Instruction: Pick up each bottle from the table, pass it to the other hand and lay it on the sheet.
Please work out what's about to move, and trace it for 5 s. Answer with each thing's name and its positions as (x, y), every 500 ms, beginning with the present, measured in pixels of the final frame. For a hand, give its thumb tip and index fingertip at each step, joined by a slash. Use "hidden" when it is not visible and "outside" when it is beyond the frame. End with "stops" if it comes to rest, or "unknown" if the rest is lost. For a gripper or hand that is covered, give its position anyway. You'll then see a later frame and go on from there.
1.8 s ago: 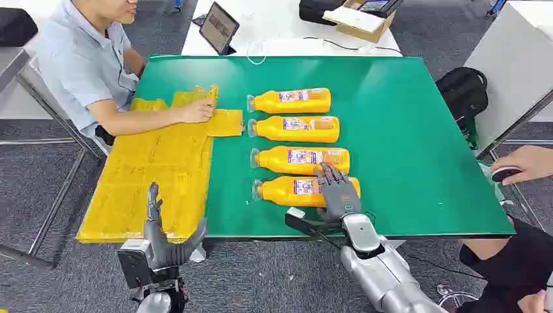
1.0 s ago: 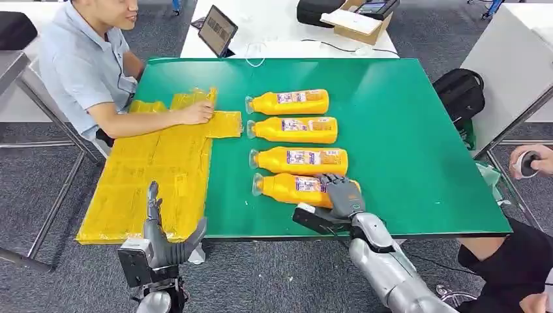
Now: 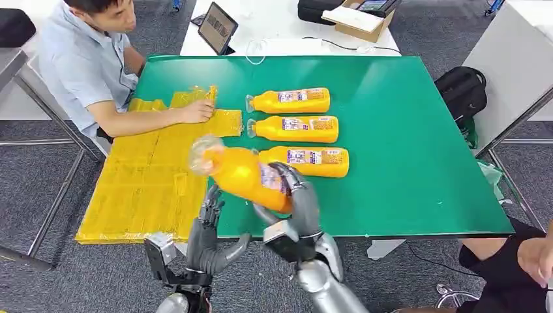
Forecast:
orange detergent bottle: (246, 177) (190, 201) (187, 201) (184, 201) (168, 191) (164, 167) (171, 166) (176, 180) stops
orange detergent bottle: (302, 161) (302, 161) (302, 161) (302, 161) (302, 161) (302, 161) (302, 161) (302, 161) (302, 161) (302, 161) (307, 175)
black and white handheld device: hidden hidden hidden hidden hidden hidden hidden hidden hidden (537, 162) (503, 158)
left robot hand: (248, 235)/(216, 186) (242, 223)/(208, 172) (230, 217)/(203, 174) (218, 211)/(198, 175) (200, 199)/(164, 178) (186, 181)/(156, 155) (190, 178)/(172, 148) (200, 185)/(183, 160) (206, 185)/(195, 155) (213, 176)/(193, 129) (179, 155)/(124, 111)
right robot hand: (256, 206)/(272, 164) (216, 232)/(224, 183) (214, 238)/(226, 183) (212, 244)/(229, 183) (245, 238)/(258, 177) (275, 239)/(290, 175) (281, 242)/(297, 176) (280, 242)/(292, 177) (281, 241)/(293, 177) (280, 240)/(293, 176) (283, 215)/(300, 164)
human hand (right hand of man in blue shirt) on the left: (208, 102)/(215, 107) (208, 102)/(215, 107) (208, 102)/(215, 107) (208, 102)/(215, 107) (208, 102)/(215, 107) (208, 102)/(215, 107) (209, 102)/(216, 107) (209, 102)/(216, 107) (209, 102)/(216, 107) (216, 100)/(224, 106) (253, 151)/(260, 165)
human hand on the right: (550, 264)/(543, 284) (550, 277)/(540, 292) (550, 247)/(541, 262) (550, 218)/(542, 231) outside outside outside (552, 191)/(547, 199) (551, 185)/(544, 196) (546, 173)/(528, 167) (504, 166)/(486, 156)
lower right human hand with red bracelet: outside outside outside outside (524, 279)/(495, 284) (483, 264)/(457, 268) (472, 251)/(444, 255) (502, 247)/(472, 250) (544, 242)/(524, 247) outside outside

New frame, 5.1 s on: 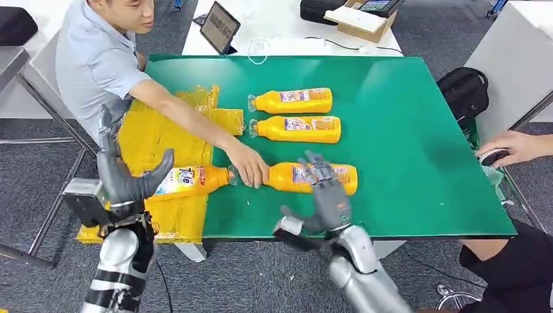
orange detergent bottle: (180, 181) (180, 181) (166, 115) (169, 106) (173, 96) (175, 91) stops
orange detergent bottle: (308, 178) (306, 182) (310, 170) (310, 171) (309, 171) (304, 169) (288, 167) (273, 164) (245, 169) (207, 182) (193, 190)
black and white handheld device: (494, 157) (475, 171) (473, 177) (470, 181) (467, 185) (470, 188) (490, 189) (529, 190) hidden hidden hidden
left robot hand: (170, 150)/(107, 108) (177, 170)/(103, 129) (188, 169)/(116, 125) (189, 169)/(120, 123) (191, 169)/(124, 122) (195, 166)/(131, 117) (199, 166)/(139, 116) (207, 179)/(159, 133) (213, 191)/(174, 144) (216, 200)/(180, 147) (219, 207)/(188, 154)
right robot hand: (283, 209)/(302, 161) (309, 191)/(327, 144) (316, 189)/(326, 155) (317, 187)/(328, 155) (318, 185)/(331, 155) (316, 182)/(327, 158) (305, 191)/(311, 163) (288, 197)/(297, 163) (263, 206)/(273, 169) (232, 223)/(241, 180) (218, 234)/(229, 183)
human hand (right hand of man in blue shirt) on the left: (262, 163)/(268, 180) (245, 156)/(244, 182) (190, 105)/(199, 120) (197, 108)/(205, 119) (203, 111)/(211, 118) (207, 112)/(214, 118) stops
human hand on the right: (493, 165)/(477, 155) (476, 181)/(459, 169) (473, 186)/(456, 175) (471, 189)/(454, 179) (468, 193)/(452, 184) (473, 195)/(457, 188) (495, 191)/(476, 189) (531, 184)/(515, 199) outside outside outside

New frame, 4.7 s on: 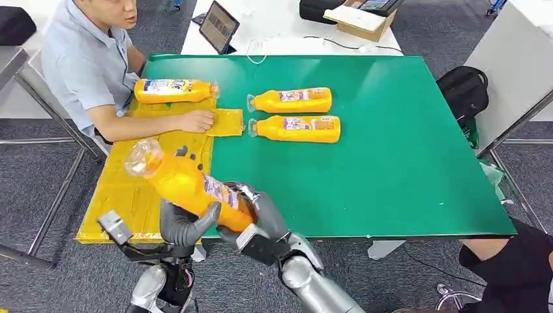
orange detergent bottle: (192, 187) (193, 191) (195, 196) (188, 198) (181, 177) (183, 175) (189, 182) stops
orange detergent bottle: (296, 129) (296, 129) (296, 129) (296, 129) (296, 129) (296, 129) (296, 129) (296, 129) (297, 129) (306, 167) (306, 179)
black and white handheld device: hidden hidden (550, 206) (547, 182) (545, 174) (544, 174) (543, 173) (533, 162) (516, 144) (490, 149) (477, 161)
left robot hand: (217, 204)/(182, 148) (220, 209)/(193, 158) (223, 213)/(203, 169) (217, 213)/(196, 172) (203, 189)/(184, 154) (202, 182)/(188, 155) (208, 187)/(202, 159) (199, 172)/(181, 138) (180, 146)/(135, 107) (167, 155)/(103, 116) (173, 157)/(107, 118)
right robot hand: (220, 230)/(228, 184) (216, 237)/(229, 182) (212, 243)/(230, 179) (259, 238)/(270, 177) (309, 232)/(322, 171) (323, 229)/(335, 167) (325, 222)/(334, 162) (315, 221)/(328, 161) (295, 224)/(317, 165) (315, 205)/(330, 158) (323, 196)/(336, 156)
human hand (right hand of man in blue shirt) on the left: (208, 112)/(215, 118) (208, 112)/(215, 118) (208, 112)/(215, 118) (208, 112)/(215, 118) (208, 112)/(215, 118) (208, 112)/(215, 118) (209, 112)/(216, 118) (225, 114)/(232, 122) (252, 117)/(258, 129) (260, 156)/(264, 172) (255, 161)/(257, 185)
upper human hand (left hand of man in blue shirt): outside outside outside outside (123, 42)/(130, 57) (130, 22)/(132, 23) (143, 11)/(141, 2) (156, 10)/(154, 2) (169, 7)/(167, 0) (178, 8)/(176, 0) (178, 8)/(176, 0)
human hand on the right: outside outside (549, 195)/(537, 213) (550, 173)/(538, 181) (549, 166)/(537, 168) (548, 167)/(534, 170) (546, 167)/(532, 171) (537, 160)/(520, 160) (522, 149)/(503, 141) (494, 157)/(475, 146) (481, 169)/(462, 159)
lower right human hand with red bracelet: outside outside outside (543, 288)/(517, 295) (497, 266)/(472, 271) (471, 251)/(445, 254) (506, 248)/(470, 247) outside outside outside outside

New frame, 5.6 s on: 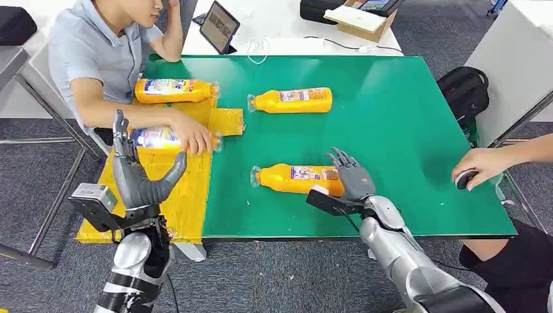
orange detergent bottle: (171, 140) (170, 130) (169, 121) stops
orange detergent bottle: (302, 179) (301, 178) (300, 176) (281, 168) (287, 146) (226, 178) (206, 192) (203, 197) (203, 196) (190, 182) (173, 173)
black and white handheld device: (467, 178) (475, 176) (484, 175) (515, 166) (544, 206) hidden hidden (547, 251) (538, 223) (527, 188) (525, 178)
left robot hand: (183, 153)/(119, 112) (186, 156)/(126, 113) (190, 159)/(133, 114) (186, 169)/(130, 131) (195, 191)/(145, 154) (224, 208)/(182, 169) (232, 209)/(198, 162) (232, 210)/(209, 163) (229, 208)/(207, 172) (213, 192)/(179, 162) (192, 182)/(165, 155)
right robot hand: (318, 190)/(328, 155) (316, 189)/(326, 158) (314, 188)/(323, 162) (300, 196)/(307, 163) (296, 186)/(314, 151) (252, 215)/(261, 169) (234, 229)/(238, 180) (228, 234)/(230, 183) (232, 235)/(238, 178) (269, 219)/(287, 158) (324, 197)/(344, 140)
human hand on the right: (469, 188)/(453, 179) (480, 184)/(462, 178) (490, 181)/(471, 176) (525, 177)/(499, 171) (544, 201)/(530, 216) (549, 242)/(541, 263) (548, 251)/(541, 273) (543, 244)/(536, 266) (539, 218)/(521, 233) (537, 191)/(507, 193) (532, 189)/(507, 180)

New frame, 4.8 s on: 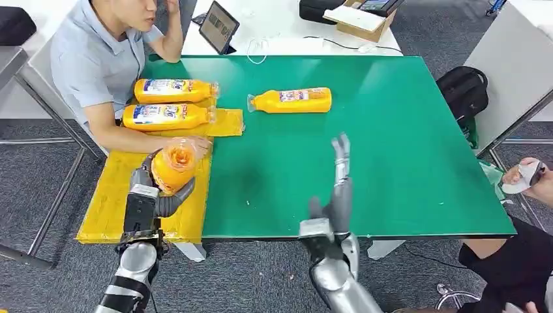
orange detergent bottle: (173, 170) (175, 177) (176, 185) (186, 188) (192, 190) (191, 190) (187, 189) (182, 188) (168, 161) (162, 142) (162, 139)
orange detergent bottle: (291, 101) (291, 101) (291, 101) (292, 102) (293, 103) (295, 123) (298, 156) (302, 189) (301, 193) (301, 182) (302, 176)
black and white handheld device: (525, 176) (525, 181) (522, 183) (520, 185) (519, 185) (515, 181) (507, 175) (500, 169) (492, 173) (488, 175) (496, 168)
left robot hand: (192, 181)/(156, 154) (192, 184)/(180, 156) (195, 191)/(186, 165) (203, 194)/(197, 164) (207, 195)/(206, 164) (192, 189)/(176, 159) (165, 177)/(123, 149) (138, 166)/(70, 139) (137, 168)/(62, 141) (143, 168)/(75, 137) (148, 168)/(83, 135)
right robot hand: (314, 200)/(335, 140) (338, 193)/(356, 140) (337, 194)/(353, 143) (330, 194)/(344, 143) (326, 193)/(339, 142) (322, 198)/(334, 148) (314, 206)/(326, 159) (307, 214)/(318, 170) (309, 211)/(319, 169) (312, 197)/(322, 164) (315, 190)/(324, 165)
human hand (right hand of man in blue shirt) on the left: (205, 139)/(212, 144) (206, 139)/(213, 146) (206, 139)/(213, 147) (206, 140)/(213, 147) (236, 117)/(239, 127) (255, 116)/(256, 131) (254, 143)/(257, 162) (254, 169)/(258, 192) (213, 153)/(218, 172) (181, 106)/(187, 118) (149, 100)/(151, 108)
upper human hand (left hand of man in blue shirt): (168, 4)/(166, 0) (151, 21)/(152, 10) (154, 29)/(168, 35) (146, 60)/(157, 56) (141, 76)/(151, 69) outside outside outside outside outside outside
human hand on the right: (531, 188)/(507, 179) (532, 192)/(507, 182) (531, 195)/(505, 184) (529, 197)/(504, 186) (528, 197)/(503, 186) (522, 192)/(499, 181) (512, 185)/(492, 173) (502, 177)/(484, 165) (492, 183)/(478, 170) (488, 184)/(476, 171) (499, 173)/(483, 165)
lower right human hand with red bracelet: (530, 304)/(506, 310) (489, 285)/(462, 293) (496, 290)/(465, 297) (514, 287)/(478, 292) (536, 281)/(504, 289) outside outside outside outside outside outside

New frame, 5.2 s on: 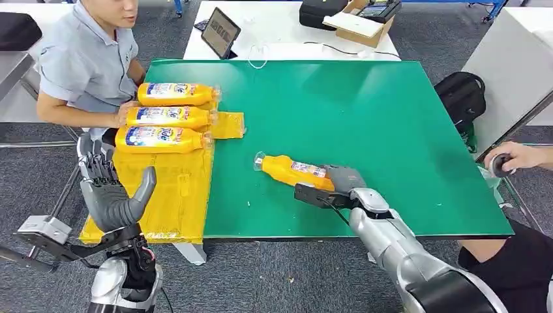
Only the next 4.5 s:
orange detergent bottle: (302, 175) (308, 156) (282, 164) (224, 196) (210, 204) (210, 208) (187, 191) (163, 174) (169, 175) (173, 176)
black and white handheld device: (500, 165) (531, 187) (547, 214) hidden hidden hidden hidden (549, 213) (546, 217) (543, 220)
left robot hand: (150, 168)/(86, 134) (176, 185)/(123, 150) (213, 210)/(173, 172) (233, 221)/(198, 172) (237, 218)/(211, 162) (241, 221)/(222, 170) (216, 201)/(182, 172) (191, 180)/(142, 173) (194, 179)/(166, 165) (197, 179)/(186, 158)
right robot hand: (315, 188)/(325, 166) (308, 188)/(329, 161) (284, 204)/(304, 167) (247, 231)/(250, 183) (235, 237)/(232, 186) (233, 240)/(227, 188) (232, 244)/(236, 184) (231, 249)/(245, 180) (246, 248)/(256, 177) (258, 246)/(264, 175)
human hand on the right: (505, 168)/(486, 163) (536, 179)/(517, 194) (547, 223)/(536, 245) (550, 261)/(542, 282) (549, 268)/(541, 290) (547, 268)/(537, 291) (550, 236)/(542, 251) (552, 203)/(547, 210) (550, 208)/(540, 214) (548, 211)/(535, 218)
lower right human hand with red bracelet: outside outside outside outside outside outside outside (529, 307)/(510, 310) (510, 281)/(481, 286) (495, 260)/(459, 267)

